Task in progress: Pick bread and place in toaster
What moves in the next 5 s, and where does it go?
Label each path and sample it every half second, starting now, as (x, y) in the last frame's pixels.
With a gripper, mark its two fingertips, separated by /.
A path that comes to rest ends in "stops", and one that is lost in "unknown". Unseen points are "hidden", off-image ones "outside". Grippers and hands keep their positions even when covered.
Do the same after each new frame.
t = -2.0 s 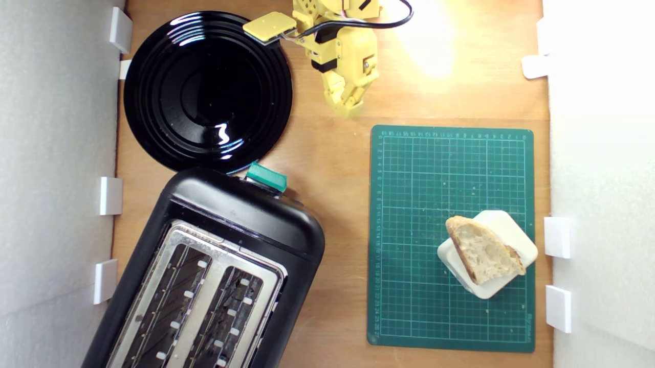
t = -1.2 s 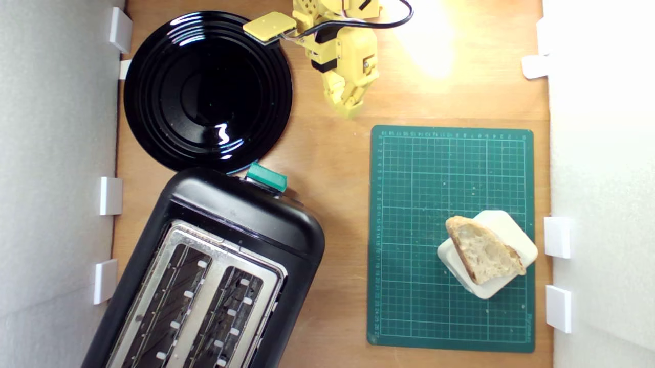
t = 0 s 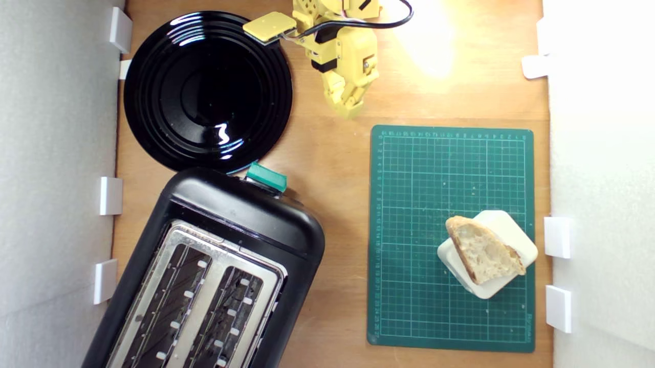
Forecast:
robot's right gripper: (342, 108)/(341, 107) (342, 108)/(341, 107) (346, 107)/(345, 107) (353, 116)/(352, 115) (370, 162)/(369, 161) (390, 162)/(390, 162) (385, 147)/(385, 147) (400, 152)/(400, 152) (411, 158)/(410, 158) (423, 163)/(418, 166) (435, 175)/(421, 181)

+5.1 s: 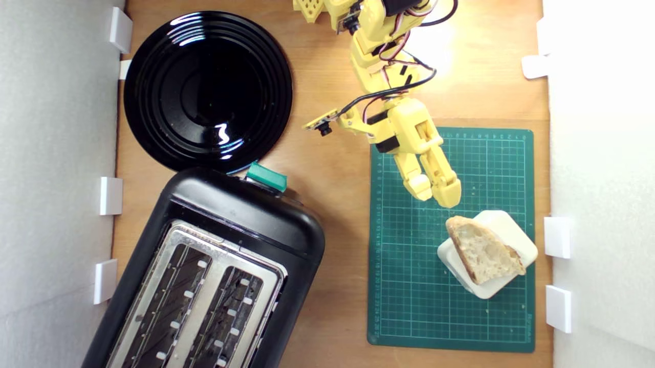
slice of bread: (484, 251) (484, 251) (484, 251) (484, 251) (484, 251) (484, 251) (487, 255) (495, 263) (503, 271) (501, 298) (405, 272)
robot's right gripper: (436, 176)/(421, 183) (440, 182)/(425, 190) (445, 194)/(430, 202) (452, 210)/(436, 216) (459, 212)/(441, 219) (463, 213)/(445, 220) (455, 209)/(445, 213) (452, 206)/(445, 209) (466, 228)/(457, 230) (463, 269)/(450, 270) (396, 243)/(375, 246)

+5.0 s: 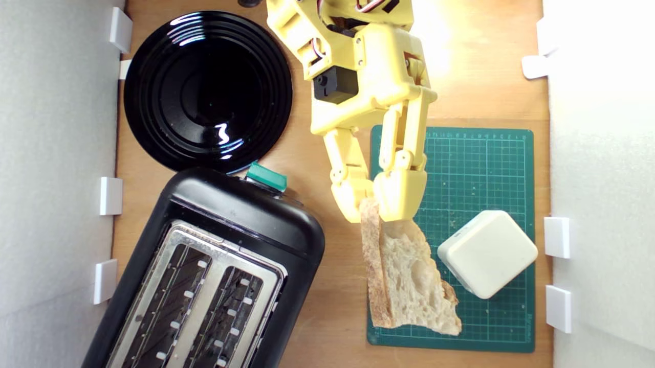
slice of bread: (405, 272) (340, 251) (274, 231) (233, 222) (199, 215) (171, 211) (169, 216) (172, 222) (171, 230) (170, 241) (170, 257)
robot's right gripper: (396, 243)/(375, 246) (365, 237)/(337, 233) (300, 211)/(270, 200) (237, 212)/(209, 195) (215, 206)/(190, 186) (188, 188)/(164, 166) (191, 200)/(167, 179) (193, 206)/(169, 185) (197, 216)/(173, 195) (187, 230)/(165, 209) (187, 250)/(166, 230)

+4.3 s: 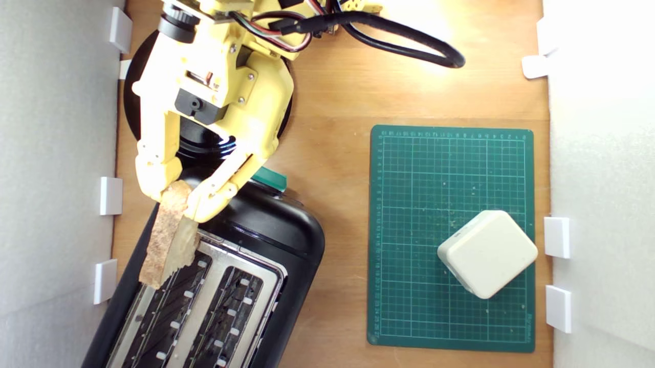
slice of bread: (170, 235) (170, 250) (171, 266) (172, 279) (179, 285) (186, 291) stops
robot's right gripper: (189, 222)/(166, 202) (186, 245)/(164, 225) (192, 255)/(172, 235) (192, 274)/(172, 255) (206, 282)/(188, 264) (211, 295)/(175, 260) (199, 292)/(158, 253) (254, 265)/(217, 227) (313, 224)/(297, 194) (356, 175)/(332, 152) (357, 158)/(335, 141)

